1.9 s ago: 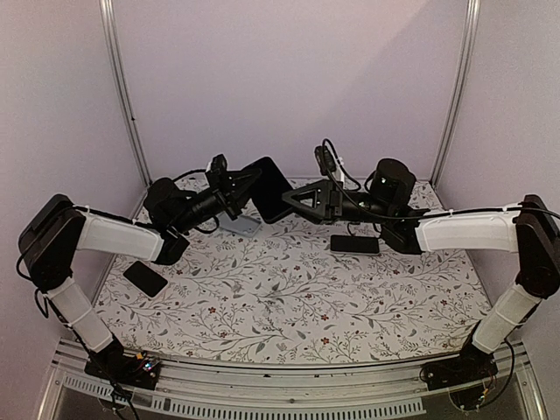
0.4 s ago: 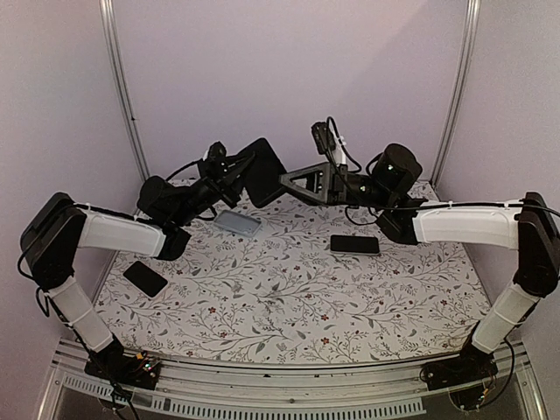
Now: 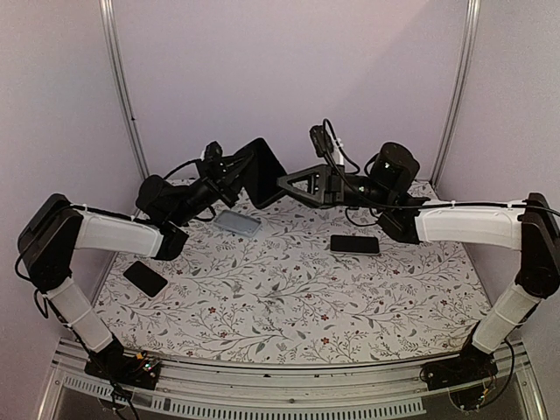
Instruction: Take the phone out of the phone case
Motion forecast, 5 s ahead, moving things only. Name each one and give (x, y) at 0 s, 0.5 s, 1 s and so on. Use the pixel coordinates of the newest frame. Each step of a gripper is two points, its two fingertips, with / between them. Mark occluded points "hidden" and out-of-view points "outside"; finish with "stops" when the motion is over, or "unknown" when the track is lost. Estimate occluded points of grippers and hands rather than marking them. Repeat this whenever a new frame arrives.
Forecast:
black phone: (261, 173) (260, 160) (262, 156) (267, 165) (267, 168) (270, 172) (276, 176) (275, 176) (272, 174) (267, 173) (262, 172)
black phone case: (261, 173) (260, 160) (262, 156) (267, 165) (267, 168) (270, 172) (276, 176) (275, 176) (272, 174) (267, 173) (262, 172)
robot's left gripper: (256, 159)/(255, 157) (256, 146)/(254, 143) (262, 142)/(260, 139) (270, 153)/(268, 150) (272, 156)/(271, 153) (277, 160)/(275, 157) (281, 165)/(279, 162) (277, 166)/(275, 163) (268, 159)/(267, 156) (261, 156)/(259, 154) (253, 158)/(252, 156)
robot's right gripper: (278, 183)/(277, 186) (273, 171)/(271, 173) (273, 171)/(272, 172) (275, 181)/(273, 180) (276, 186)/(274, 183) (279, 191)/(279, 188) (284, 193)/(289, 184) (294, 195)/(305, 188) (291, 193)/(299, 197) (289, 191)/(298, 198) (288, 187)/(297, 196)

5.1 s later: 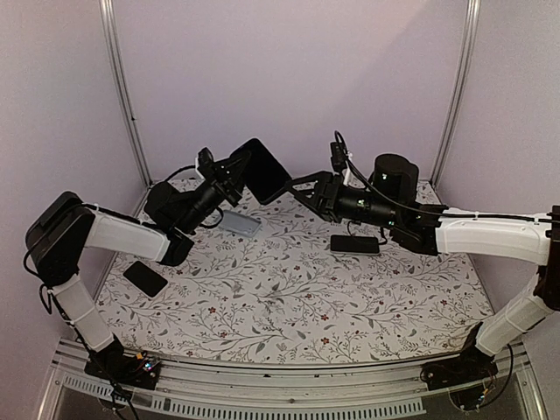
black phone: (262, 171) (261, 169) (262, 170) (263, 172) (263, 172) (261, 171) (259, 165) (257, 163) (255, 162) (252, 161) (250, 162)
black phone case: (262, 171) (261, 169) (262, 170) (263, 172) (263, 172) (261, 171) (259, 165) (257, 163) (255, 162) (252, 161) (250, 162)
robot's left gripper: (252, 157)/(251, 155) (250, 154)/(248, 152) (253, 155)/(251, 153) (254, 157)/(252, 155) (254, 157)/(252, 155) (253, 156)/(251, 154) (252, 151)/(250, 148) (250, 143)/(248, 141) (248, 147)/(246, 145) (245, 147)/(244, 145) (242, 144)/(241, 142)
robot's right gripper: (289, 185)/(298, 195) (287, 179)/(295, 190) (291, 175)/(298, 185) (294, 179)/(299, 188) (290, 182)/(293, 188) (289, 182)/(289, 184) (286, 178)/(286, 179) (286, 173)/(286, 174) (284, 182)/(285, 185) (281, 181)/(282, 184) (278, 185)/(280, 190)

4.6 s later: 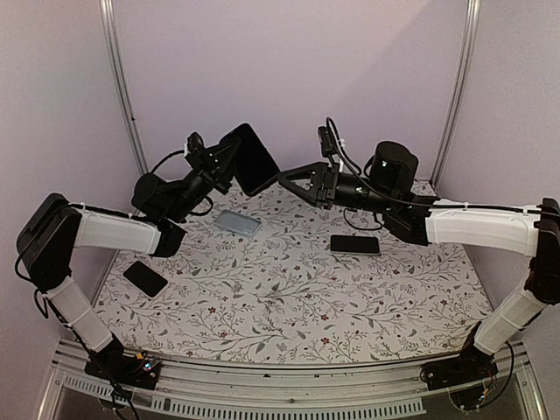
black phone: (250, 159) (250, 163) (253, 168) (257, 174) (260, 180) (265, 193) (273, 204) (282, 216) (283, 225) stops
black phone case: (250, 159) (250, 163) (253, 168) (257, 174) (260, 180) (265, 193) (273, 204) (282, 216) (283, 225) stops
robot's left gripper: (243, 144)/(241, 142) (243, 144)/(241, 143) (247, 150)/(246, 149) (252, 153)/(250, 151) (257, 162)/(256, 160) (264, 176)/(262, 170) (263, 197)/(264, 180) (240, 200)/(252, 189) (243, 206)/(265, 206) (248, 225)/(273, 233) (255, 225)/(280, 238)
robot's right gripper: (278, 179)/(280, 182) (278, 188)/(281, 193) (278, 199)/(282, 204) (278, 197)/(282, 203) (277, 195)/(279, 200) (278, 205)/(278, 207) (285, 217)/(286, 219) (291, 225)/(293, 227) (293, 233)/(294, 235) stops

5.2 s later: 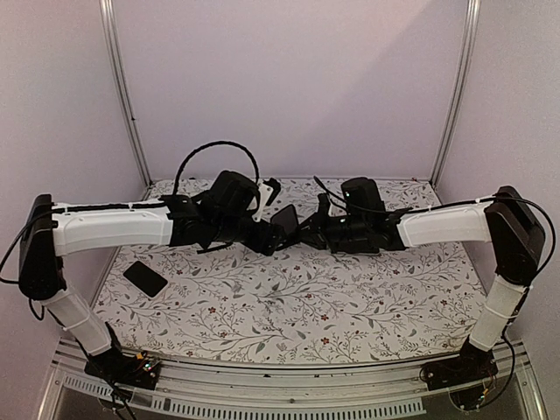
black phone: (284, 228) (284, 228) (286, 228) (288, 229) (290, 229) (289, 228) (286, 225) (273, 218) (255, 216) (242, 220) (238, 226)
black phone case: (284, 228) (284, 228) (286, 228) (288, 229) (290, 229) (290, 229) (290, 228) (300, 226) (325, 222) (323, 211) (288, 205)
robot's left gripper: (259, 223)/(285, 237) (267, 224)/(292, 240) (269, 223)/(289, 237) (275, 226)/(291, 238) (283, 228)/(291, 235) (284, 229)/(286, 230) (277, 219)/(278, 220) (270, 214)/(271, 214) (253, 211)/(255, 211) (236, 220)/(237, 220) (233, 224)/(235, 225)
robot's right gripper: (292, 232)/(294, 234) (291, 231)/(293, 233) (292, 231)/(293, 233) (294, 233)/(295, 235) (294, 233)/(296, 235) (294, 233)/(296, 236) (294, 234)/(296, 236) (303, 230)/(304, 232) (341, 230)/(343, 232) (326, 213)/(327, 214) (295, 211)/(297, 212)

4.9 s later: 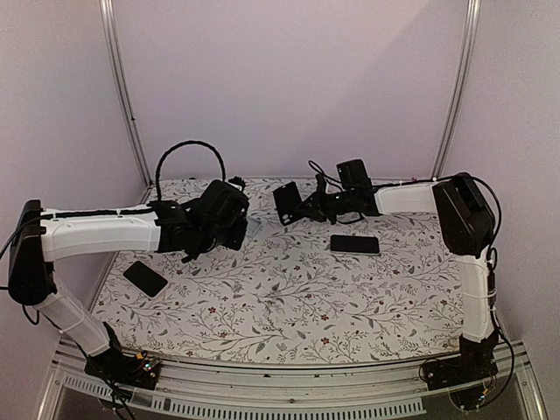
black phone: (236, 224) (246, 232) (279, 247) (323, 261) (347, 278) (352, 283) stops
black phone case: (289, 203) (284, 214) (288, 219) stops
robot's left gripper: (232, 223)/(234, 223) (242, 227)/(244, 228) (272, 244)/(274, 245) (312, 257)/(314, 257) (330, 269)/(331, 269) (330, 278)/(333, 275) (326, 269)/(336, 264) (305, 262)/(319, 261) (236, 257)/(259, 253) (152, 279)/(181, 260) (128, 288)/(151, 265)
robot's right gripper: (298, 210)/(300, 211) (285, 210)/(294, 218) (301, 209)/(322, 220) (345, 185)/(365, 200) (359, 185)/(378, 202) (363, 190)/(381, 206) (364, 193)/(383, 208) (367, 193)/(387, 206) (364, 197)/(387, 209) (357, 203)/(380, 215) (355, 202)/(378, 214)

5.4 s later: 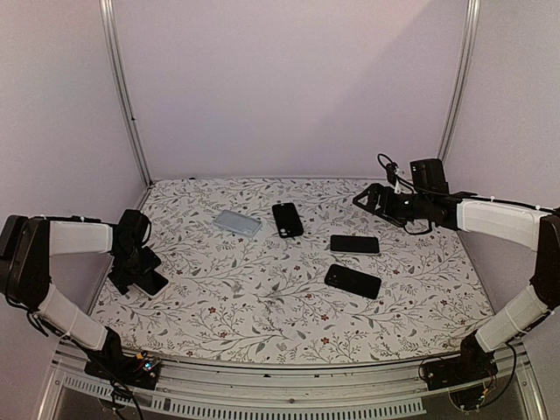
phone in white case: (146, 279) (148, 278) (150, 277) (150, 276) (151, 277) (155, 277) (181, 273) (216, 271) (241, 273) (245, 270) (244, 265)
robot's left gripper: (128, 288)/(152, 268) (129, 283)/(153, 263) (129, 283)/(150, 260) (129, 280)/(149, 258) (129, 279)/(149, 260) (137, 279)/(153, 263) (163, 276)/(178, 257) (199, 273)/(215, 253) (227, 273)/(243, 253) (236, 269)/(253, 250) (232, 264)/(250, 246)
robot's right gripper: (354, 201)/(377, 212) (354, 200)/(376, 212) (354, 200)/(376, 212) (355, 202)/(377, 213) (353, 202)/(373, 215) (353, 204)/(371, 217) (337, 212)/(355, 223) (287, 235)/(307, 241) (253, 260)/(273, 263) (251, 264)/(264, 269) (254, 267)/(259, 269)

